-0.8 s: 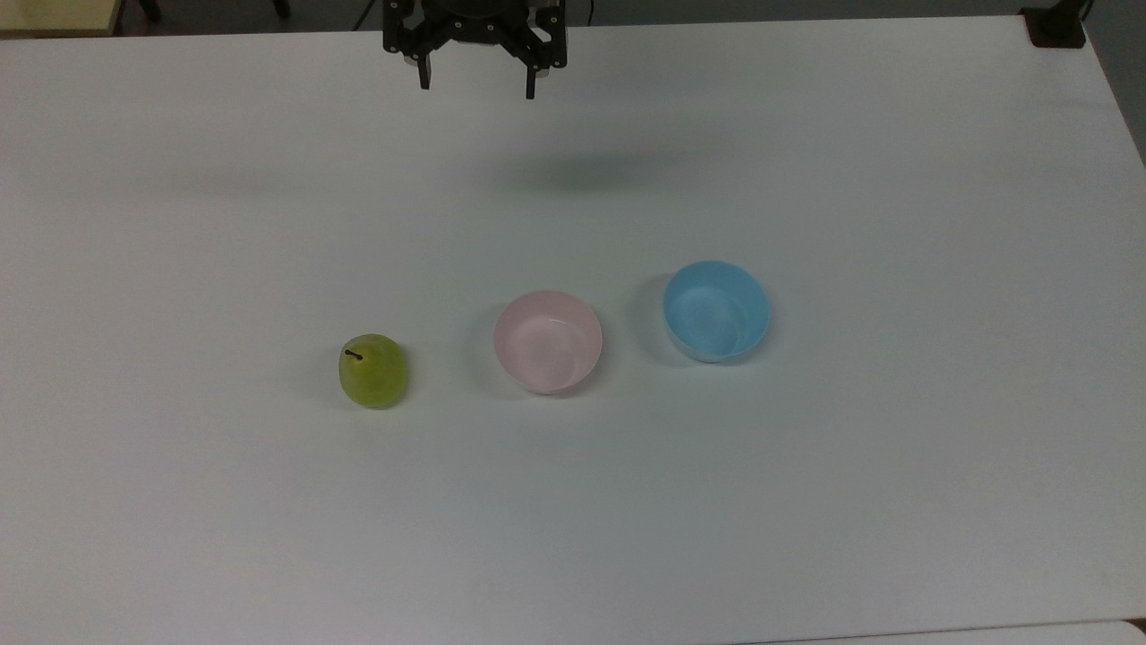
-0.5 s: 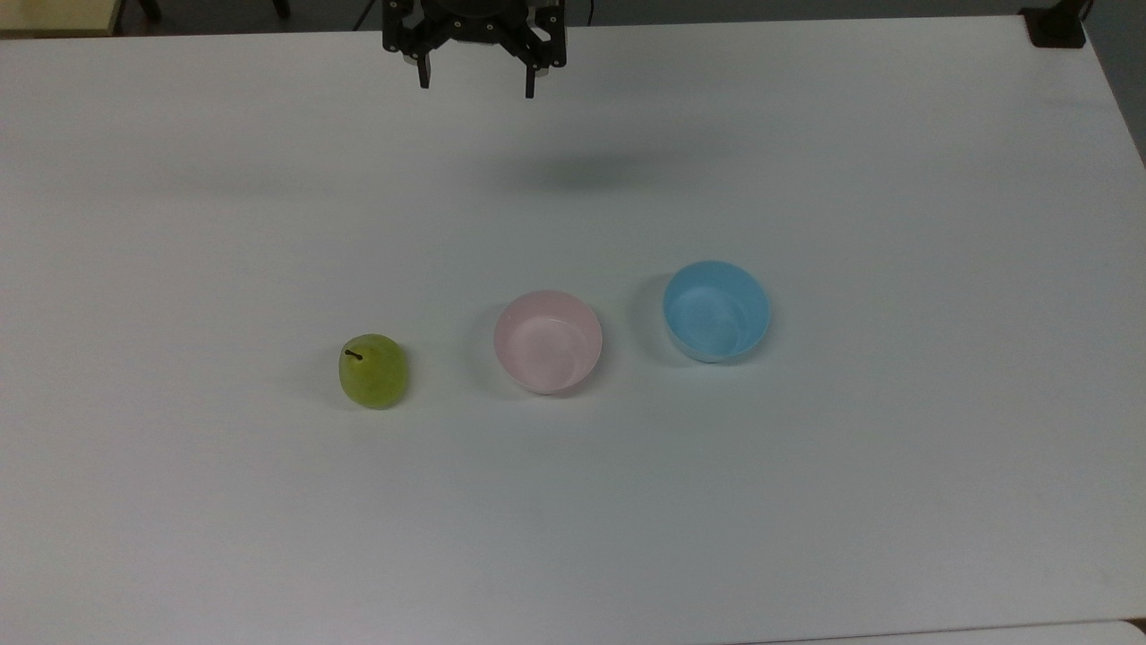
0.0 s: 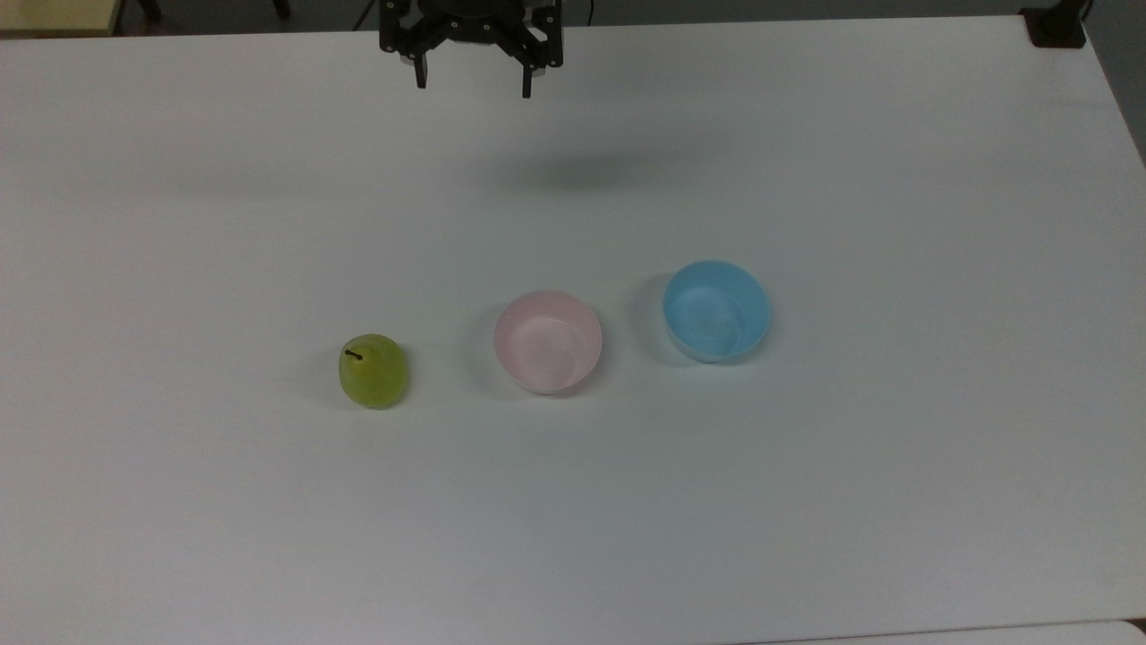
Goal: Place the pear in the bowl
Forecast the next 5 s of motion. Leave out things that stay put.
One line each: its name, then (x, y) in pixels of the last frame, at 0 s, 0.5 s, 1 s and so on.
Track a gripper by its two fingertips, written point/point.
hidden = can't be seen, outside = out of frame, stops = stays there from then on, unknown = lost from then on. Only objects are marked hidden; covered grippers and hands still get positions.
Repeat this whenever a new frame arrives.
green pear: (374, 371) (374, 371) (374, 371) (374, 371) (374, 371) (365, 373) (355, 365) (428, 327) (512, 320) (534, 332) (542, 335)
gripper: (425, 81)/(521, 90) (354, 129)/(450, 137) (323, 224)/(414, 232) (308, 311)/(395, 318) (320, 349)/(403, 355) (334, 365)/(386, 368) (318, 360)/(374, 364) (379, 319)/(436, 323) (499, 302)/(553, 308) (503, 324)/(555, 330) (513, 328)/(568, 334)

